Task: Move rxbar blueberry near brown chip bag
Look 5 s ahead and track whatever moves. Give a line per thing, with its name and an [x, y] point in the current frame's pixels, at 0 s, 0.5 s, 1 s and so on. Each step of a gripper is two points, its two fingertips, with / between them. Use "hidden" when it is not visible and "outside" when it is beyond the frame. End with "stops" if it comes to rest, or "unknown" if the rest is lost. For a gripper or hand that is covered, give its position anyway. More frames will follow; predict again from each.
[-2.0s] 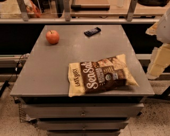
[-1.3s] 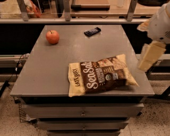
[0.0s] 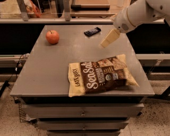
robot gripper with yellow fingers: [101, 46]/[110, 19] [95, 43]/[104, 22] [90, 39]/[97, 26] [86, 36]/[92, 28] [85, 33]/[90, 27] [86, 33]/[90, 27] [86, 34]/[91, 28] [89, 32]/[91, 29] [90, 32]/[91, 30] [89, 32]/[90, 31] [88, 33]/[89, 31]

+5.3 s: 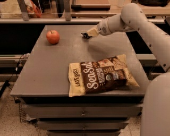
dark blue rxbar snack bar: [89, 34] [89, 34] [89, 34] [89, 34] [89, 34] [89, 34] [89, 34] [90, 34] [91, 33] [92, 35] [93, 41]
robot gripper with yellow fingers: [87, 34]/[88, 32] [87, 35]/[88, 32] [86, 36]/[87, 32] [81, 41]/[89, 30] [78, 44]/[92, 27] [79, 42]/[92, 27] [81, 39]/[89, 29] [84, 36]/[89, 29] [87, 33]/[89, 29] [89, 33]/[90, 31] [90, 39]/[91, 36]

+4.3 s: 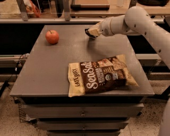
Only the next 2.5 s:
dark blue rxbar snack bar: [92, 33] [93, 39] [94, 45] [94, 51] [92, 55] [91, 58]
robot gripper with yellow fingers: [88, 32]/[90, 29] [90, 37]/[91, 34] [91, 43]/[92, 40] [94, 47]/[96, 41] [99, 50]/[106, 34] [102, 51]/[113, 30]

